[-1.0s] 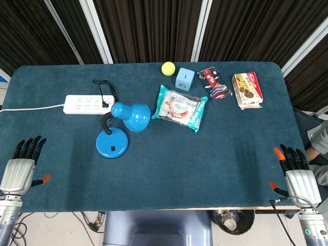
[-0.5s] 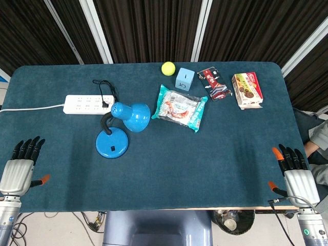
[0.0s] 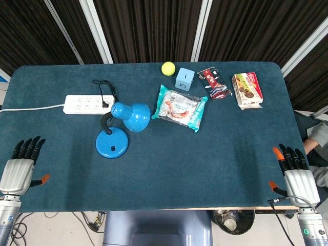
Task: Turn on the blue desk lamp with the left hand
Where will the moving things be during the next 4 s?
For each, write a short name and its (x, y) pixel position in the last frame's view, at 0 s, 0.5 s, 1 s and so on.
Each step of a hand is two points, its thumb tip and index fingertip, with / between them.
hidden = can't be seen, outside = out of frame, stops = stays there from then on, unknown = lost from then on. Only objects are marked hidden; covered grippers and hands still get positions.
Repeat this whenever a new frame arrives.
left robot hand: (49, 175)/(45, 139) (61, 166)/(64, 139) (85, 163)/(93, 141) (104, 167)/(112, 146) (104, 169)/(113, 148) (105, 170)/(113, 148) (105, 169)/(113, 148) (82, 164)/(87, 132) (43, 174)/(39, 137)

